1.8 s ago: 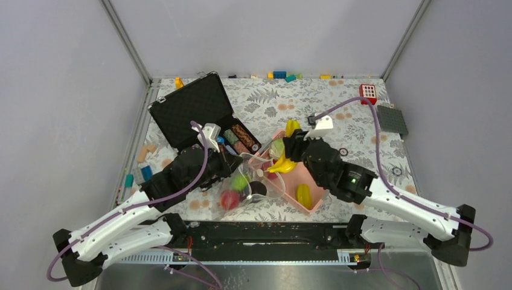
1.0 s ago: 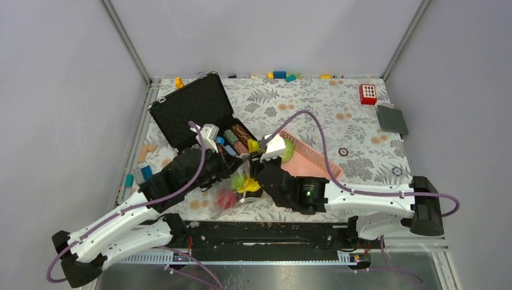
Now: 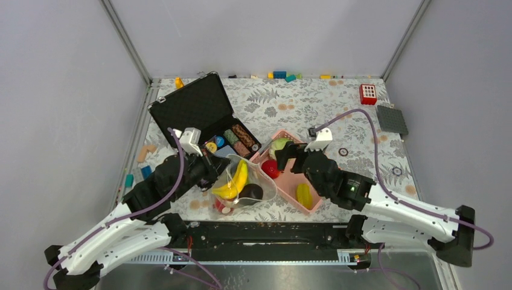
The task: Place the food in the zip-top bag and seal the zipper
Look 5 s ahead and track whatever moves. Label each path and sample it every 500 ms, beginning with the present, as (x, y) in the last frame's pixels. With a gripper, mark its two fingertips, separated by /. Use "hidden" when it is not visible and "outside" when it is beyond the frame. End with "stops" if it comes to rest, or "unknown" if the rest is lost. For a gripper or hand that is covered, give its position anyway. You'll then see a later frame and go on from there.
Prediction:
yellow banana bunch: (234, 182) (233, 181) (233, 181) (233, 181) (233, 181) (233, 181) (232, 181) (225, 180) stops
yellow starfruit: (304, 195) (304, 196) (302, 199) (299, 192) (286, 172) (259, 182) (258, 193) (238, 196) (223, 199) stops
clear dotted zip-top bag: (244, 184) (243, 184) (243, 184) (244, 183) (244, 183) (244, 184) (244, 184) (234, 184) (227, 183) stops
dark purple round fruit: (250, 194) (250, 194) (250, 194) (251, 194) (252, 194) (252, 194) (252, 195) (245, 191) stops
robot's left gripper: (230, 159)/(231, 159) (233, 159)/(233, 159) (234, 159)/(234, 159) (236, 159)/(236, 159) (236, 158)/(236, 158) (236, 158)/(236, 158) (235, 159)/(236, 159) (215, 159)/(215, 159) (210, 162)/(210, 162) (211, 162)/(211, 162) (214, 162)/(214, 162)
robot's right gripper: (275, 152)/(299, 150) (289, 187)/(312, 186) (290, 195)/(312, 194) (295, 191)/(308, 191) (281, 165)/(291, 162) (243, 177)/(250, 168) (241, 176)/(255, 162) (274, 152)/(295, 149) (268, 168)/(289, 172) (260, 165)/(279, 171) (263, 167)/(279, 172)

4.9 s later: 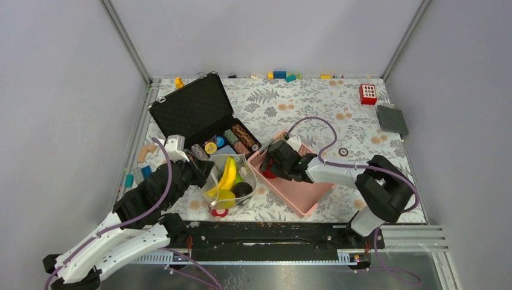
red pomegranate: (270, 170) (281, 153) (270, 158) (261, 175) (253, 189) (252, 189) (251, 189) (251, 190) (250, 190) (252, 190) (255, 191)
green cabbage: hidden (282, 150) (282, 150) (282, 150) (282, 150) (282, 150) (282, 147) (285, 144) (285, 140) (254, 168) (238, 176)
robot's left gripper: (213, 162)/(214, 162) (221, 162)/(221, 162) stops
robot's right gripper: (262, 167)/(278, 172) (273, 152)/(290, 154) (248, 171)/(258, 159) (236, 183)/(248, 167) (248, 164)/(267, 152) (277, 151)/(300, 152) (274, 151)/(294, 154) (288, 145)/(290, 145) (289, 141)/(292, 141) (255, 180)/(256, 176) (244, 177)/(248, 173)

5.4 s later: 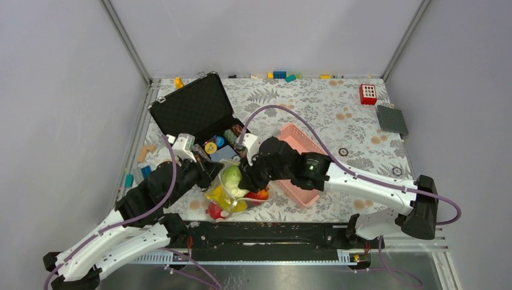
yellow banana bunch: (226, 183) (226, 184) (226, 184) (227, 184) (249, 185) (266, 181) (276, 168) (280, 169) (281, 171) (282, 173) (279, 177)
yellow starfruit: (234, 203) (234, 202) (235, 204) (236, 204) (259, 207) (278, 201) (287, 186) (288, 187) (290, 189) (291, 192) (287, 194)
red pomegranate: (257, 192) (256, 191) (257, 194) (257, 195) (273, 194) (292, 186) (300, 169) (302, 172) (304, 174) (304, 177) (301, 178)
green cabbage: (235, 180) (232, 179) (230, 182) (231, 182) (252, 185) (270, 178) (276, 163) (278, 164) (281, 165) (281, 167) (278, 169)
clear dotted zip-top bag: (235, 189) (235, 189) (235, 189) (236, 189) (257, 189) (275, 185) (284, 169) (288, 169) (290, 170) (291, 171) (288, 174)
pink plastic basket: (298, 165) (298, 165) (298, 165) (298, 165) (298, 165) (304, 162) (312, 154) (315, 153) stops
red peach: (218, 211) (218, 210) (218, 210) (219, 210) (245, 213) (264, 209) (272, 195) (274, 194) (277, 196) hidden (270, 204)
robot's left gripper: (223, 163)/(223, 163) (225, 163)/(225, 163) (225, 163)/(225, 163) (225, 163)/(225, 163) (245, 171)/(245, 171) (256, 166)/(267, 176) (252, 177)/(262, 193) (270, 181)/(282, 195) (278, 178)/(287, 188) (285, 185)/(292, 194) (287, 190)/(288, 190)
robot's right gripper: (239, 185)/(244, 178) (232, 180)/(243, 168) (241, 180)/(257, 160) (249, 178)/(259, 169) (270, 171)/(270, 171) (297, 157)/(297, 157) (305, 144)/(305, 144) (306, 152)/(306, 152) (306, 155)/(306, 155) stops

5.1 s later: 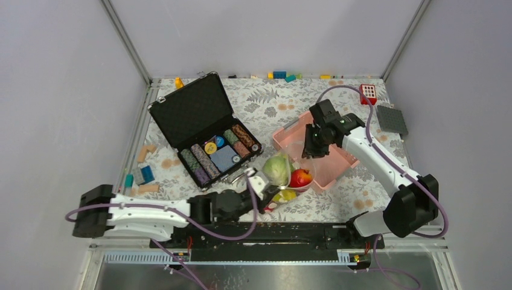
yellow banana bunch: (278, 178) (272, 187) (267, 191) stops
yellow starfruit: (286, 195) (276, 200) (269, 205) (269, 205) (269, 205) (268, 206) (264, 208) (265, 208) stops
red pomegranate: (300, 179) (293, 177) (290, 178) (290, 179) (291, 179) (290, 178) (288, 180) (291, 178) stops
green cabbage: (278, 169) (271, 174) (265, 180) stops
clear dotted zip-top bag: (287, 175) (279, 184) (273, 192) stops
red peach: (270, 204) (267, 215) (256, 218) (255, 219) (255, 219) (256, 220) (256, 222) (256, 221) (256, 222) stops
robot's left gripper: (281, 187)/(281, 188) (266, 185)/(267, 186) (261, 187)/(262, 187) (261, 188)/(261, 188) (261, 188)/(261, 188) (260, 188)/(260, 189) (257, 190)/(257, 190) (257, 187)/(262, 194) (260, 188)/(266, 196) (267, 192)/(267, 192) (267, 192)/(268, 192)
robot's right gripper: (303, 156)/(307, 157) (293, 144)/(312, 137) (278, 191)/(273, 164) (265, 199)/(258, 183) (258, 193)/(255, 184) (258, 189)/(257, 187) (263, 188)/(262, 185) (262, 192)/(261, 189) (261, 193)/(260, 191) (263, 191)/(262, 189) (265, 195)/(262, 185)

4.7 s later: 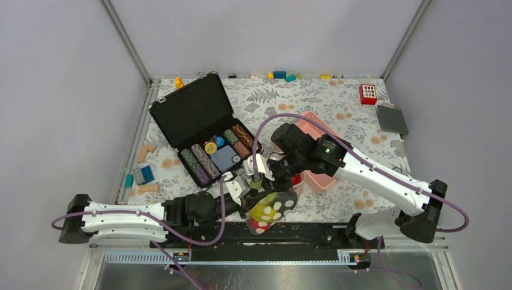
yellow starfruit: (268, 211) (268, 211) (268, 210) (261, 209) (260, 210) (265, 212) (268, 215) (269, 215) (265, 210) (265, 203) (266, 196)
red pomegranate: (292, 177) (292, 177) (292, 177) (290, 181) (294, 187) (299, 191) (301, 193) (302, 193) (299, 191) (294, 182) (298, 172)
green cabbage: (266, 183) (266, 183) (266, 183) (266, 186) (269, 188) (274, 190) (276, 192) (277, 192) (274, 188) (268, 180) (272, 172)
clear dotted zip-top bag: (272, 195) (272, 195) (272, 195) (269, 197) (272, 198) (277, 200) (281, 202) (281, 203) (277, 198) (273, 189) (275, 182)
dark purple round fruit: (286, 201) (286, 200) (286, 200) (282, 203) (282, 207) (286, 210) (289, 212) (290, 212) (286, 209) (285, 201) (289, 192)
red peach: (258, 224) (259, 224) (258, 224) (252, 220) (250, 217) (254, 218) (258, 221) (259, 222) (255, 215) (255, 207) (257, 200)
robot's left gripper: (267, 192)/(267, 192) (267, 192)/(268, 192) (266, 191)/(266, 192) (258, 190)/(258, 190) (253, 186)/(254, 186) (252, 178)/(268, 198) (259, 176)/(275, 199) (266, 178)/(277, 195) (275, 188)/(275, 188) (257, 184)/(258, 184) (254, 181)/(254, 181)
robot's right gripper: (265, 194)/(262, 186) (264, 193)/(261, 186) (263, 188)/(263, 187) (266, 183)/(265, 181) (273, 177)/(273, 175) (274, 183)/(273, 182) (276, 189)/(275, 187) (276, 189)/(275, 187) (276, 188)/(276, 186) (279, 175)/(279, 174) (287, 166)/(287, 165)

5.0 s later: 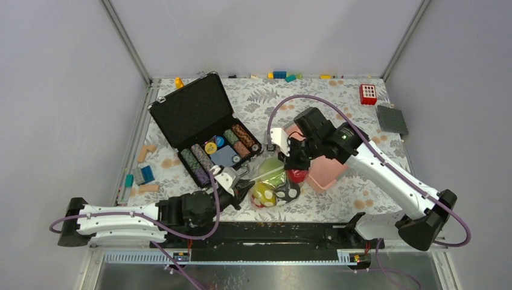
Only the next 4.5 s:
yellow banana bunch: (264, 188) (269, 192) (265, 198) (259, 201) (260, 199) (262, 197) (262, 195) (262, 195) (261, 195) (255, 195)
yellow starfruit: (266, 196) (271, 200) (266, 208) (260, 212) (259, 210) (261, 207) (262, 205) (262, 204) (261, 204) (257, 202)
red pomegranate: (298, 172) (302, 176) (297, 184) (292, 189) (291, 187) (289, 180) (289, 176) (290, 175) (290, 176) (289, 180)
green cabbage: (272, 172) (277, 176) (273, 184) (270, 187) (269, 186) (267, 182) stops
clear dotted zip-top bag: (275, 182) (280, 184) (276, 192) (272, 195) (271, 194) (271, 191) (271, 189) (271, 188) (271, 189) (269, 193)
dark purple round fruit: (289, 191) (291, 195) (285, 204) (280, 208) (280, 206) (281, 200) (282, 197) (283, 197) (282, 198) (273, 204)
red peach: (257, 199) (261, 202) (255, 211) (249, 214) (249, 212) (252, 212) (254, 211) (254, 211) (254, 210) (248, 209)
robot's left gripper: (254, 181)/(254, 181) (248, 175)/(263, 191) (263, 175)/(279, 199) (267, 174)/(278, 190) (276, 182)/(277, 182) (268, 178)/(268, 179) (263, 181)/(263, 181) (260, 183)/(261, 183) (258, 180)/(259, 181) (238, 159)/(262, 172)
robot's right gripper: (287, 167)/(287, 165) (293, 171)/(293, 170) (279, 179)/(278, 177) (279, 187)/(278, 185) (280, 183)/(280, 182) (277, 173)/(276, 171) (287, 167)/(286, 165) (305, 159)/(305, 157) (304, 160)/(304, 158) (299, 169)/(300, 168)

